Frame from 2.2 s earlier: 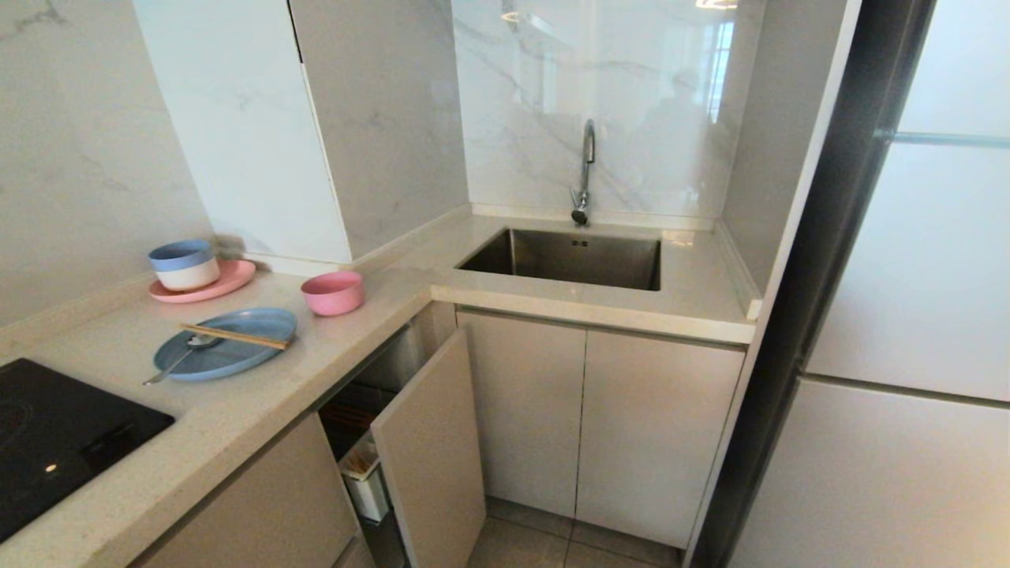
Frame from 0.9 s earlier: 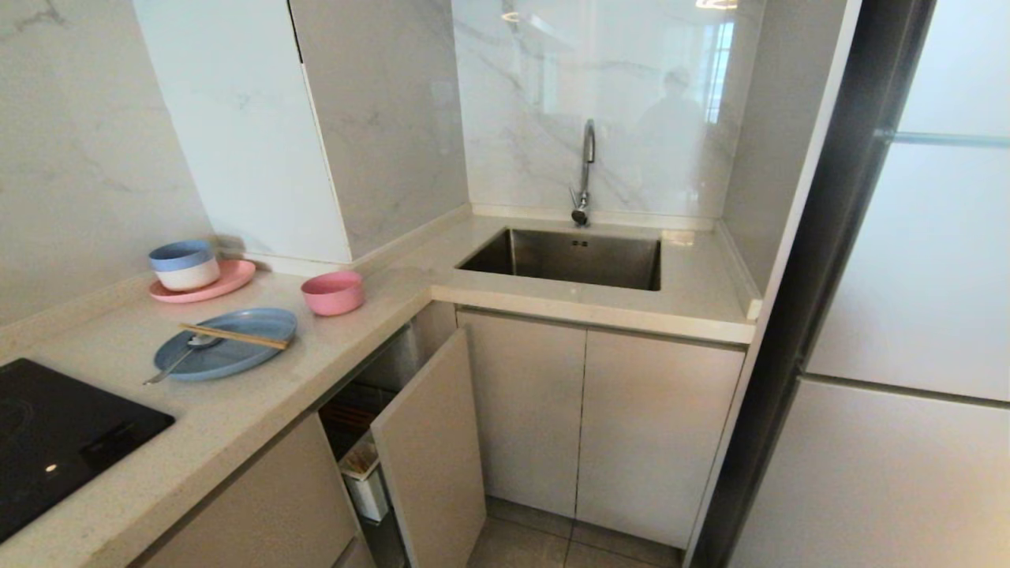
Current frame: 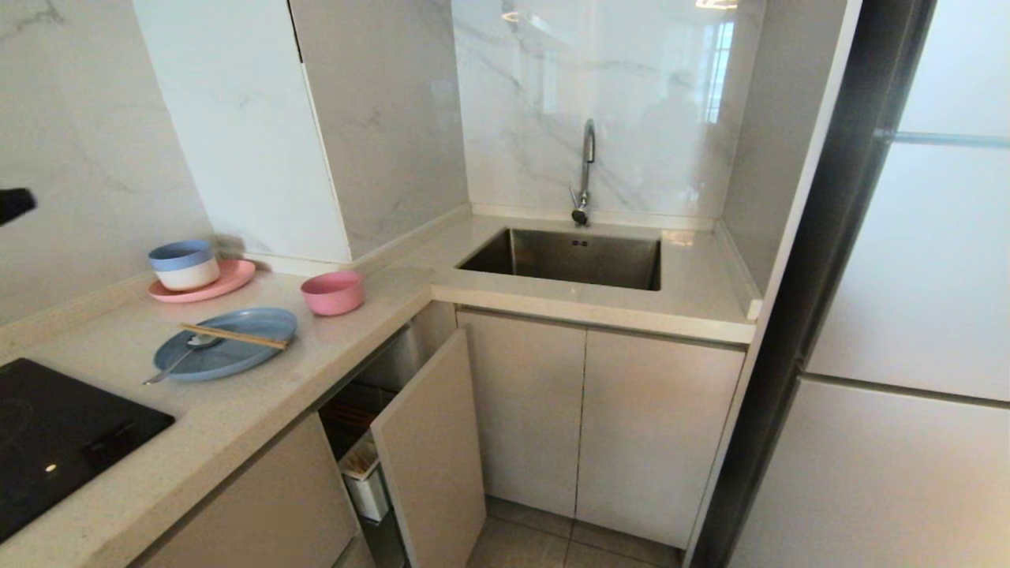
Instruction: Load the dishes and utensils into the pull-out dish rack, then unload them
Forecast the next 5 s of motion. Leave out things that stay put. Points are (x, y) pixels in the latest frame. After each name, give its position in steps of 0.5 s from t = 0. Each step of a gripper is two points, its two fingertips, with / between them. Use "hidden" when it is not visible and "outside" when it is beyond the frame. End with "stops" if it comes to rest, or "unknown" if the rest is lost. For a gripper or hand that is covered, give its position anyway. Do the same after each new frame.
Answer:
pull-out dish rack drawer: (398, 445) (398, 445) (398, 445) (398, 445) (398, 445) (398, 445) (398, 445) (401, 446) (408, 448) (415, 450) (423, 454)
robot's left gripper: (43, 201)/(46, 201) (296, 265)/(298, 265) (332, 319)/(334, 319) (359, 349)/(361, 350) (372, 369)/(373, 370) (380, 386)/(381, 386) (383, 396)/(384, 396) (389, 402)/(390, 402) (400, 410)/(401, 411) (413, 415)/(414, 415) (423, 416)/(425, 417)

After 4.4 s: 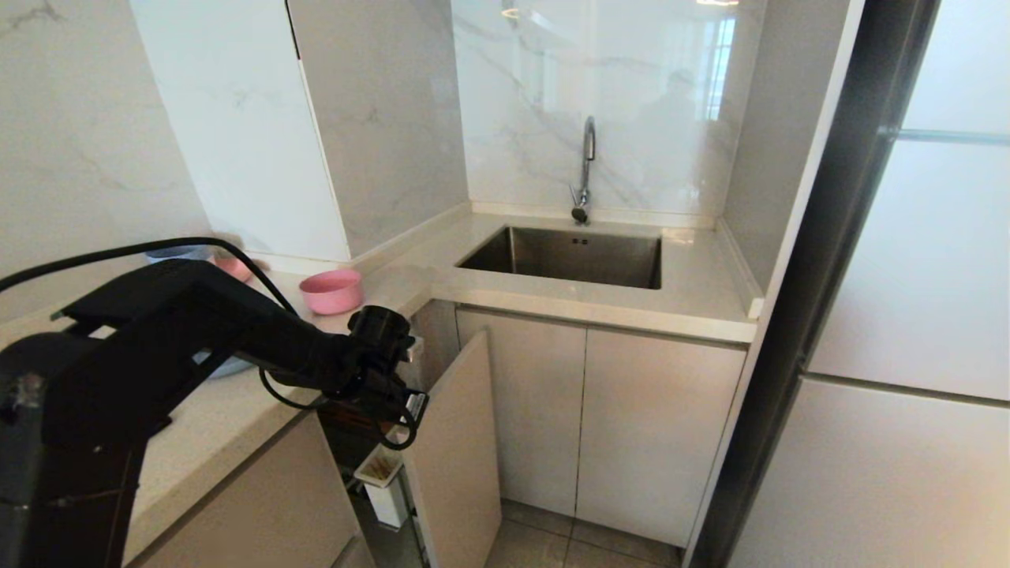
pull-out dish rack drawer: (413, 450) (421, 453) (429, 456) (436, 459) (442, 461) (448, 464) (454, 466) (460, 467) (467, 469) stops
robot's left gripper: (411, 414)/(412, 415) (420, 415)/(421, 415) (442, 414)/(443, 414) (455, 419)/(456, 419) (468, 420)/(469, 420) (484, 424)/(485, 424) (500, 430)/(501, 430) (518, 435)/(519, 435) (536, 438)/(537, 438) (552, 439)/(553, 440) (534, 425)/(536, 426)

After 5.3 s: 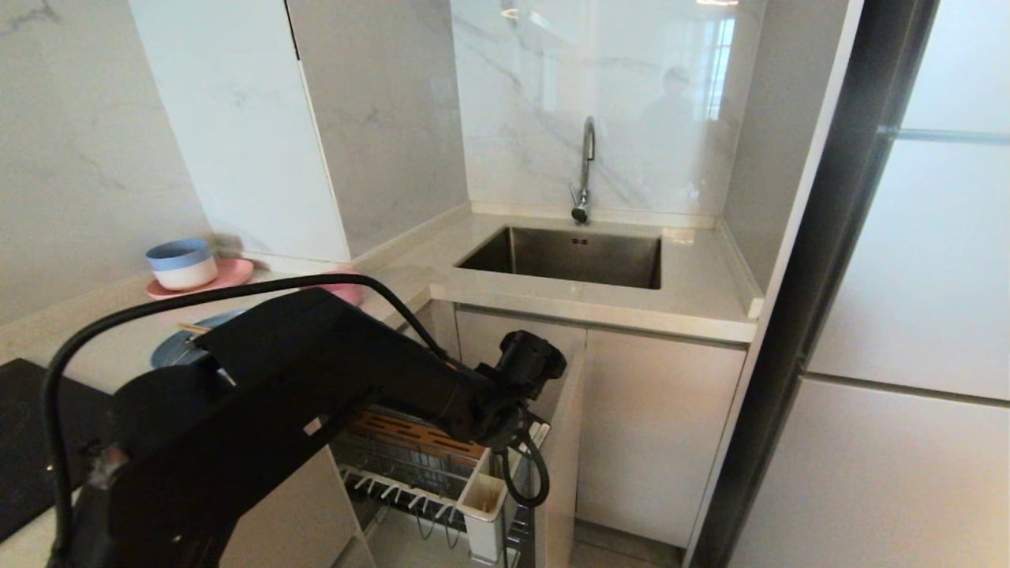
robot's left gripper: (514, 419)/(515, 419) (477, 391)/(478, 391) (381, 312)/(383, 312) (115, 305)/(118, 305) outside outside outside stops

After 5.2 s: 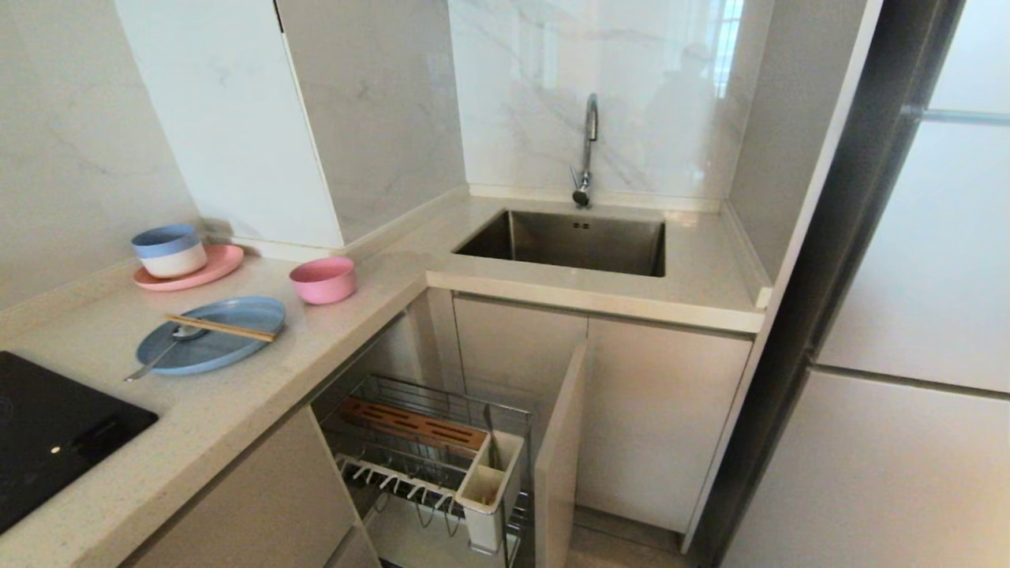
pull-out dish rack drawer: (470, 467) (465, 454) (457, 438) (448, 420) (442, 405) stops
pink bowl: (324, 279) (301, 254) (272, 227) (238, 200) (208, 180) stops
robot's left gripper: outside outside outside outside outside outside outside outside outside (159, 101)/(161, 101) (213, 150)/(216, 150)

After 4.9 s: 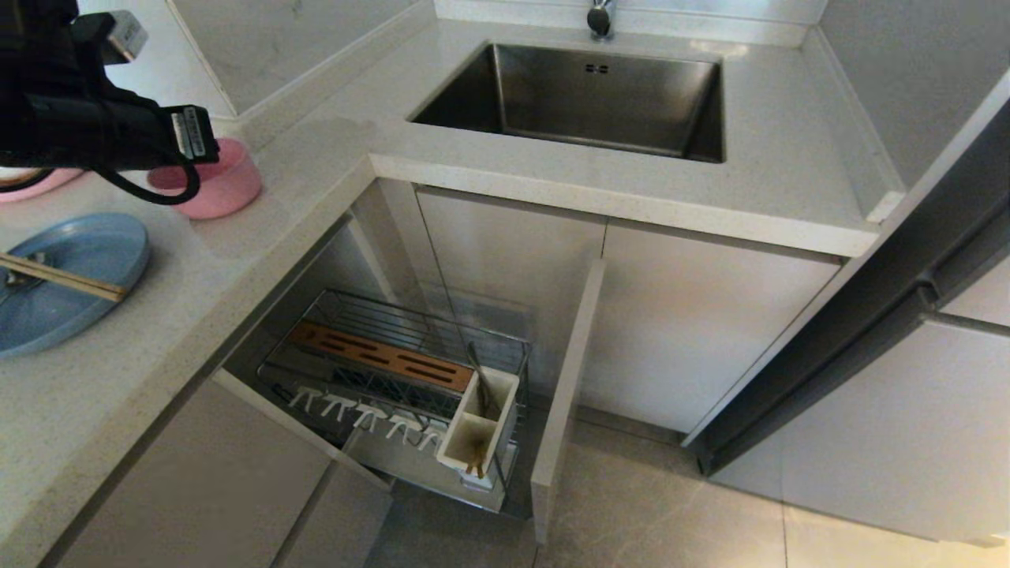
pink bowl: (207, 178) (207, 178) (207, 178) (207, 178) (208, 178) (200, 176) (192, 154) (191, 106) (221, 100) (278, 131) (335, 163)
robot's left gripper: (209, 146)/(211, 146) (202, 149)/(245, 148) (215, 154)/(281, 153) (221, 162)/(294, 160) (236, 159)/(276, 159) (248, 159)/(252, 159) (214, 127)/(218, 127) (210, 47)/(214, 45) (245, 63)/(247, 58) (252, 106)/(254, 101) (307, 96)/(308, 90)

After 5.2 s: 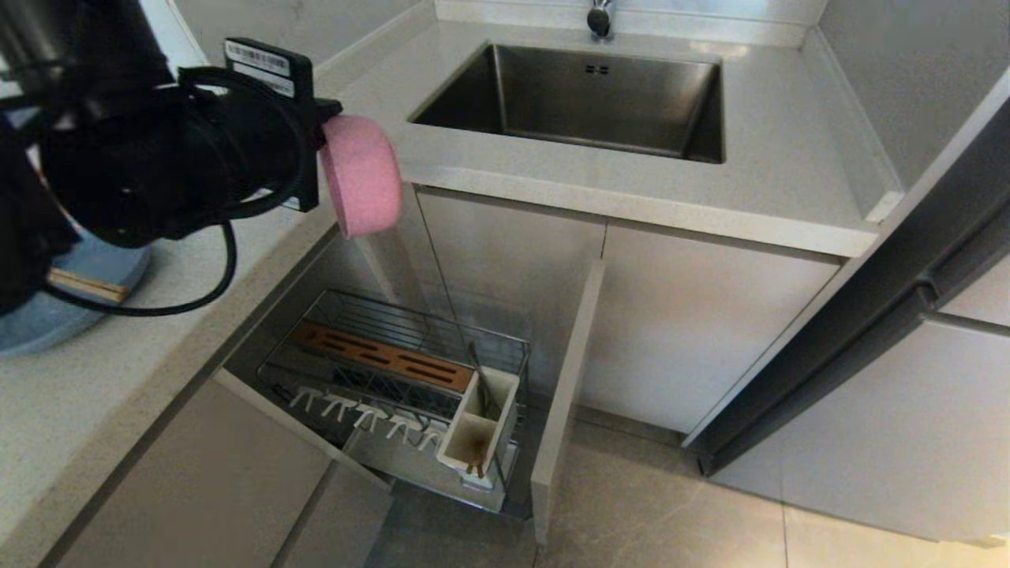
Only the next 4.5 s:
pink bowl: (358, 175) (392, 226) (422, 272) (426, 290) (430, 308) (434, 318) (438, 321) stops
robot's left gripper: (338, 113)/(339, 108) (392, 190)/(392, 187) (408, 231)/(409, 228) (409, 245)/(410, 242) (415, 270)/(415, 268) (418, 283)/(418, 280) (424, 285)/(424, 282) (429, 290)/(429, 287) stops

